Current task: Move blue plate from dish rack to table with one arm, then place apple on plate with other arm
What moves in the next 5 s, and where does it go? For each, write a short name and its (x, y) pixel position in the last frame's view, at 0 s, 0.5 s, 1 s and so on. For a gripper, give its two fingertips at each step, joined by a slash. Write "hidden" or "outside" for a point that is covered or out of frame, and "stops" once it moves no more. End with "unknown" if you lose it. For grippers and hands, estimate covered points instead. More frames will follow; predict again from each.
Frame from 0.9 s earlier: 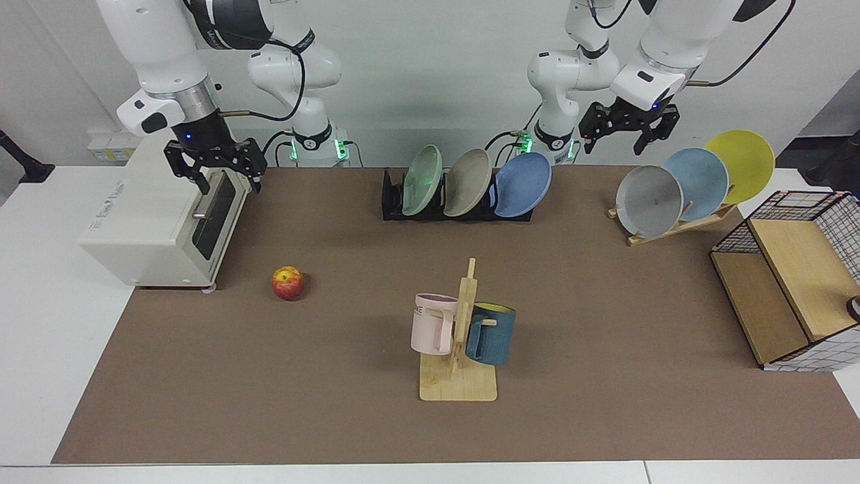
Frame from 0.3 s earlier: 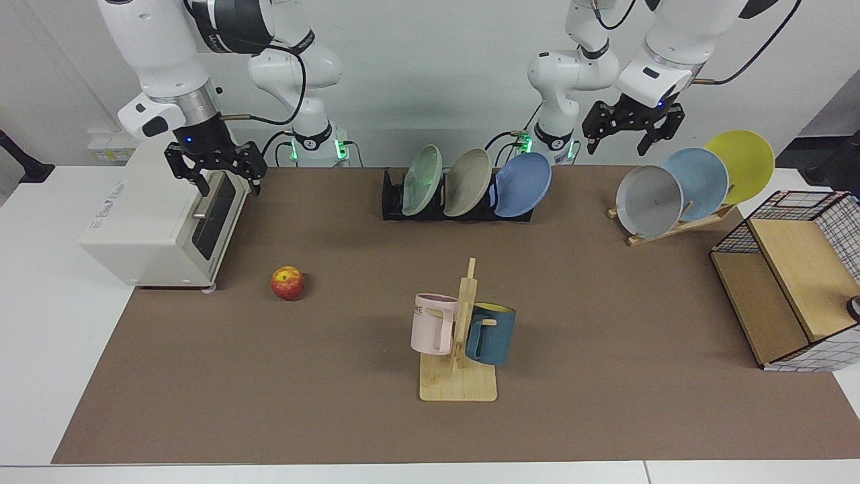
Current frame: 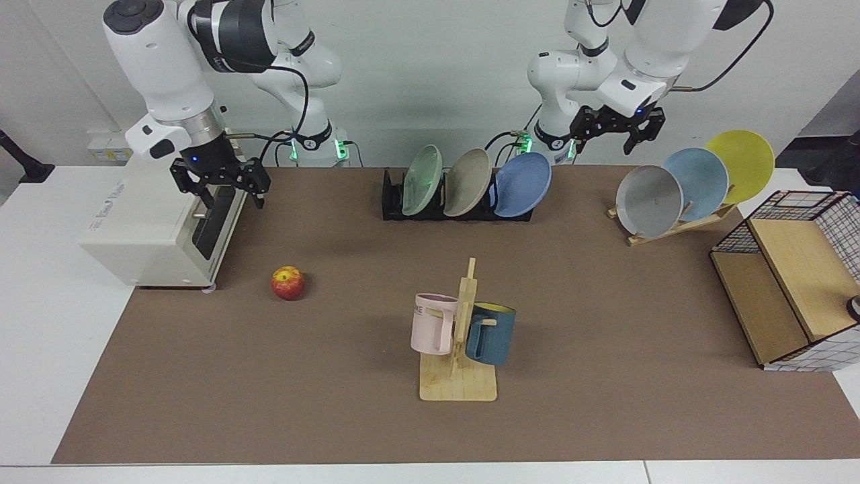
blue plate: (520, 184) (520, 184) (520, 184) (525, 180) (535, 183) (532, 213) (499, 255) (485, 264) stops
red apple: (286, 282) (286, 282) (286, 282) (284, 284) (278, 276) (267, 246) (257, 221) (276, 227) (341, 237) (419, 237) (464, 250)
robot's left gripper: (579, 151)/(624, 152) (550, 168)/(588, 171) (531, 176)/(565, 179) (535, 178)/(547, 179) (564, 159)/(569, 159) (560, 211)/(564, 212) (527, 252)/(530, 253) (504, 253)/(519, 256) (555, 217)/(572, 219) (586, 179)/(632, 182) (587, 177)/(635, 181)
robot's right gripper: (214, 208)/(260, 207) (238, 260)/(280, 260) (259, 276)/(297, 275) (270, 288)/(303, 288) (272, 285)/(299, 284) (260, 251)/(290, 250) (248, 228)/(281, 226) (263, 232)/(294, 231) (330, 242)/(359, 244) (405, 242)/(433, 243) (453, 257)/(479, 254)

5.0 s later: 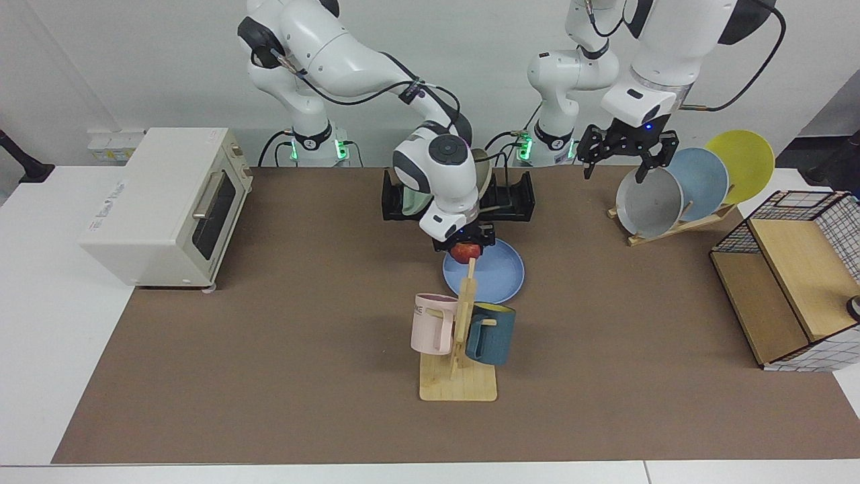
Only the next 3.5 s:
red apple: (465, 250) (481, 255) (480, 265) (470, 257) stops
robot's left gripper: (587, 177)/(636, 181) (595, 178)/(643, 181) (603, 178)/(652, 181) (605, 179)/(654, 181) (605, 178)/(653, 181) (605, 178)/(653, 181) (610, 179)/(658, 181) (617, 179)/(665, 180)
robot's right gripper: (454, 257)/(479, 254) (468, 263)/(493, 259) (466, 263)/(501, 255) (458, 255)/(496, 248) (358, 268)/(402, 263) (248, 260)/(294, 265) (215, 196)/(265, 199) (232, 202)/(278, 203)

